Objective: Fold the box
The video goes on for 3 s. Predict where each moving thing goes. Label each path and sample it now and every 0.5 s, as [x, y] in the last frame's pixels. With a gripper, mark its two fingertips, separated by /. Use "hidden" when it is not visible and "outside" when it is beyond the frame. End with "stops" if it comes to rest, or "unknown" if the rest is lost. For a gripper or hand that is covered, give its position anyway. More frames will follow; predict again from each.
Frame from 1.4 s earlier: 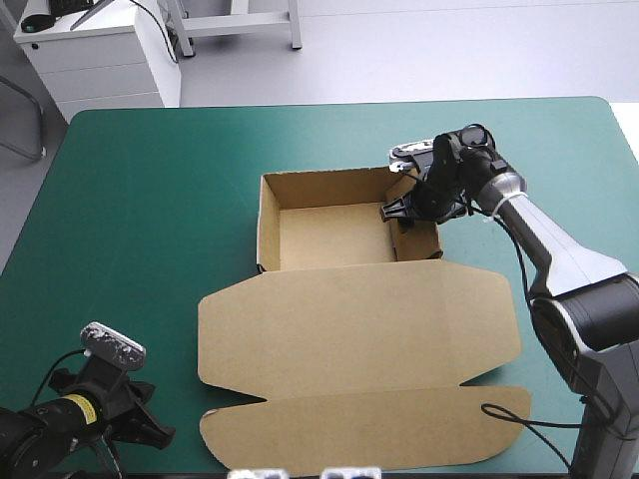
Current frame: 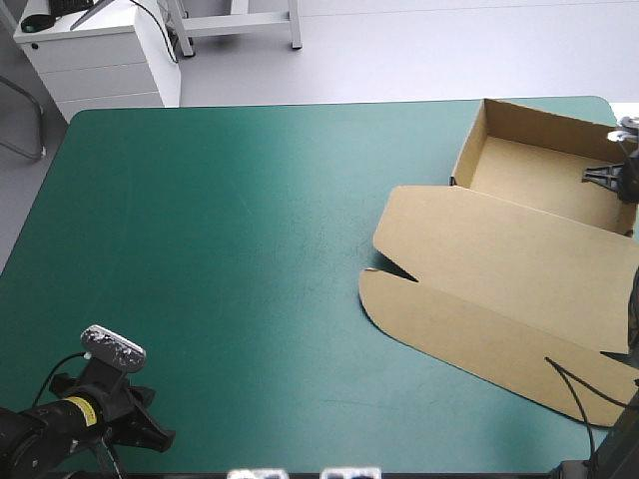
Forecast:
open brown cardboard box: [526, 261] [537, 261] [549, 260] stops
right gripper: [617, 203]/[627, 204] [624, 191]/[632, 198] [630, 180]/[637, 192] [629, 169]/[637, 184] [573, 193]/[586, 185] [501, 287]/[514, 241] [496, 409]/[510, 353]

